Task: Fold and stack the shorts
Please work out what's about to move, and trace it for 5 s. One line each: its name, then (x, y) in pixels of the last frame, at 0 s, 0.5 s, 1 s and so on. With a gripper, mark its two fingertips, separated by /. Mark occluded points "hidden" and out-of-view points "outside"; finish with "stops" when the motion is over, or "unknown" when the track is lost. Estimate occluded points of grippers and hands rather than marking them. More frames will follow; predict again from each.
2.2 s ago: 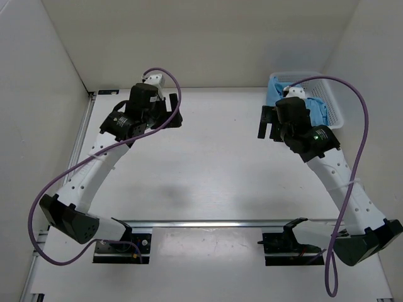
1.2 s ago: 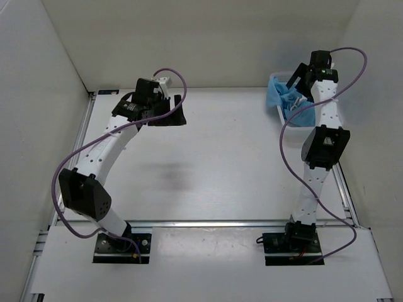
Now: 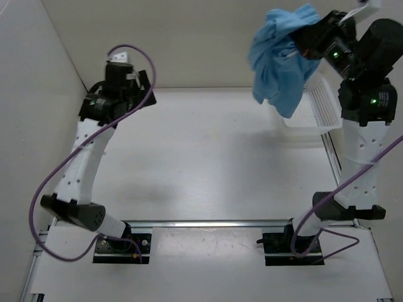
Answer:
blue drawstring shorts: (282, 58) (228, 128) (210, 165) (210, 165) (209, 156) (205, 119) (193, 138) (199, 131) (205, 129) (205, 163) (204, 165)
robot's left gripper: (128, 103)/(151, 96) (135, 118)/(154, 111) (167, 197)/(185, 191) (175, 201)/(187, 194) (173, 172)/(173, 172) (150, 87)/(150, 87) (156, 121)/(156, 121) (144, 82)/(144, 82) (144, 125)/(149, 122) (144, 178)/(158, 167) (149, 199)/(162, 186)
robot's right gripper: (291, 30)/(292, 30) (249, 113)/(264, 117) (227, 140)/(237, 140) (201, 148)/(211, 146) (201, 128)/(201, 128) (222, 88)/(222, 88) (230, 115)/(230, 115) (242, 71)/(242, 71) (245, 129)/(258, 131) (251, 163)/(264, 167) (232, 169)/(250, 173)

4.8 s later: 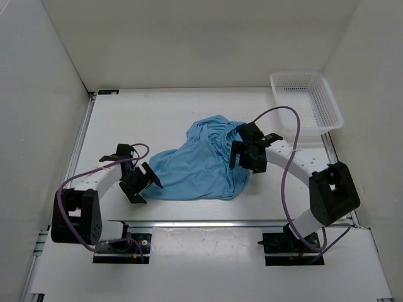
blue drawstring shorts: (205, 165) (204, 153) (206, 93) (213, 140) (214, 153) (214, 151) (204, 140) (178, 124) (172, 127) (168, 125) (167, 125)
robot's left gripper: (146, 201)/(161, 187) (156, 179)/(156, 179) (121, 81)/(121, 81) (134, 174)/(149, 161) (140, 183)/(155, 171) (151, 181)/(155, 178) (146, 124)/(146, 124) (134, 110)/(134, 110) (124, 108)/(124, 108) (115, 107)/(115, 107) (115, 110)/(115, 110)
robot's right gripper: (232, 168)/(252, 171) (238, 162)/(238, 162) (252, 65)/(252, 65) (261, 168)/(276, 174) (252, 175)/(269, 185) (251, 175)/(257, 180) (250, 128)/(250, 128) (245, 118)/(246, 119) (168, 164)/(185, 164) (150, 155)/(166, 161) (161, 151)/(161, 151)

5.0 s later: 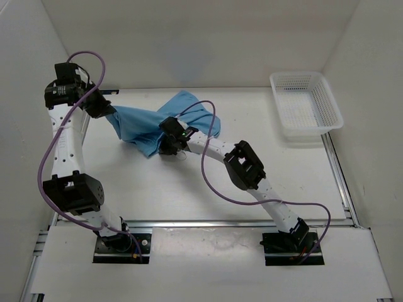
blue drawstring shorts: (167, 125) (167, 126) (167, 126) (167, 126) (176, 135) (190, 134) (181, 138) (181, 138) (184, 137) (211, 149) (213, 160)
robot's left gripper: (115, 110)/(115, 110) (116, 112)/(116, 112) (116, 112)/(116, 112) (116, 112)/(116, 112) (117, 116)/(117, 116) (122, 116)/(122, 116) (125, 122)/(125, 122) (124, 121)/(124, 121) (124, 122)/(124, 122) (150, 164)/(150, 164) (144, 183)/(161, 173)
robot's right gripper: (161, 152)/(161, 152) (188, 152)/(188, 152) (154, 148)/(169, 153) (159, 149)/(161, 150) (201, 160)/(201, 160) (245, 153)/(250, 156) (226, 162)/(241, 172) (192, 162)/(202, 176) (203, 169)/(203, 169) (253, 176)/(253, 176) (257, 188)/(267, 200)

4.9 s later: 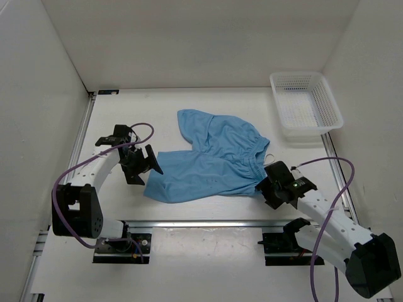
blue drawstring shorts: (213, 160) (213, 160) (215, 159) (217, 145) stops
robot's left gripper: (145, 183)/(162, 173) (146, 196)/(160, 184) (156, 196)/(156, 196) (154, 158)/(154, 158) (149, 159)/(155, 155) (147, 167)/(154, 163) (150, 159)/(150, 159) (149, 168)/(159, 163) (152, 163)/(152, 163) (154, 140)/(154, 140) (153, 141)/(164, 136)
robot's right gripper: (257, 189)/(266, 200) (255, 195)/(267, 211) (256, 187)/(263, 198) (261, 165)/(261, 166) (262, 169)/(262, 169) (262, 171)/(262, 171) (262, 171)/(262, 171) (261, 172)/(262, 172) (260, 175)/(261, 175) stops

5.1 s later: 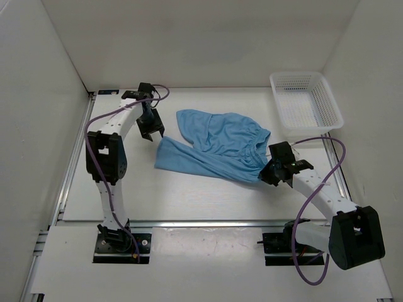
blue drawstring shorts: (219, 147) (219, 147) (219, 147) (219, 147) (219, 147) (219, 147) (219, 149) (219, 150) (219, 150) (220, 149) (210, 111)
robot's left gripper: (153, 140)/(162, 136) (161, 150)/(171, 146) (167, 149)/(168, 148) (164, 150)/(170, 148) (165, 151)/(165, 151) (161, 144)/(161, 144) (159, 163)/(159, 163) (160, 166)/(163, 165) (161, 166)/(162, 166) (161, 157)/(161, 157) (145, 86)/(145, 86)
robot's right gripper: (260, 177)/(261, 177) (260, 177)/(261, 177) (260, 177)/(261, 177) (260, 177)/(261, 177) (260, 177)/(261, 177) (260, 177)/(261, 177) (261, 176)/(262, 177) (261, 176)/(262, 176) (261, 176)/(262, 177) (262, 176)/(262, 177) (264, 99)/(265, 99)

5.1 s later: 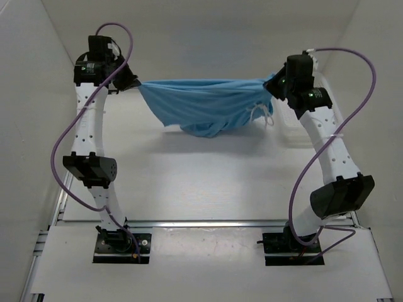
blue drawstring shorts: (208, 104) (222, 147) (222, 152) (222, 152) (223, 147) (221, 130) (204, 129) (193, 156) (202, 158) (209, 147) (206, 145)
robot's left gripper: (141, 83)/(141, 83) (148, 157)/(152, 154) (148, 193)/(162, 183) (158, 193)/(168, 187) (167, 178)/(167, 178) (148, 107)/(148, 107) (102, 82)/(102, 82) (68, 94)/(68, 94) (140, 91)/(140, 91) (138, 97)/(138, 97) (145, 102)/(145, 102)
robot's right gripper: (266, 85)/(266, 85) (265, 158)/(276, 166) (268, 180)/(279, 192) (261, 180)/(273, 194) (266, 184)/(266, 184) (277, 125)/(277, 125) (293, 108)/(293, 108) (312, 125)/(313, 125) (260, 123)/(261, 123) (244, 104)/(245, 105) (249, 115)/(250, 115)

